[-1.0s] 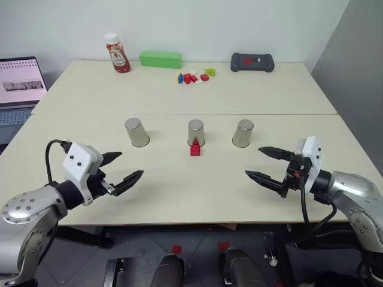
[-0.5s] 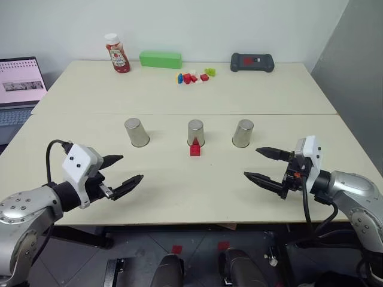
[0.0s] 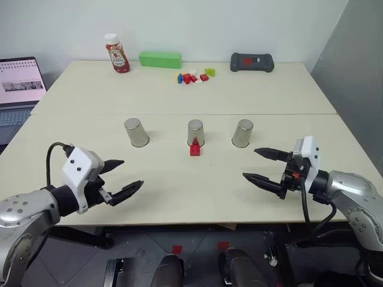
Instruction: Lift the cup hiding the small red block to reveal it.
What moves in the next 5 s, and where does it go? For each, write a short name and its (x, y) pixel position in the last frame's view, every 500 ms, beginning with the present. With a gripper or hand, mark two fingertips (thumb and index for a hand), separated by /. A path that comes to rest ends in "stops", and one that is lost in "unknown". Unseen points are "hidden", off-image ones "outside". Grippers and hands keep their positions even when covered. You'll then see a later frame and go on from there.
steel cup: (196, 133) (196, 133) (196, 134) (197, 138) (144, 124) (137, 129) (137, 129) (137, 129) (137, 129) (131, 110) (109, 129)
steel cup: (137, 132) (137, 132) (137, 132) (137, 132) (186, 131) stops
small red block: (195, 150) (195, 150) (195, 150) hidden hidden hidden hidden hidden hidden (141, 133) (141, 133)
left gripper: (124, 161)/(144, 181) (121, 164)/(141, 183) (125, 163)/(143, 182) (129, 159)/(146, 179) (131, 160)/(148, 180) (117, 146)/(138, 162) (116, 129)/(138, 139) (130, 124)/(149, 128) (132, 124)/(149, 127) (124, 107)/(144, 109) (101, 124)/(120, 127)
right gripper: (254, 151)/(242, 174) (251, 152)/(240, 176) (248, 155)/(238, 179) (248, 157)/(238, 181) (248, 157)/(238, 181) (235, 156)/(225, 181) (225, 151)/(215, 175) (225, 151)/(214, 176) (224, 152)/(214, 176) (221, 152)/(211, 177) (220, 148)/(209, 173)
hand on the left: outside outside (219, 119)/(198, 112) (205, 140)/(184, 136) (149, 126)/(126, 118) (230, 99)/(218, 96) outside outside outside outside outside
hand on the right: outside outside outside (135, 115)/(127, 106) (187, 135)/(176, 135) (325, 116)/(319, 100) outside outside outside outside outside

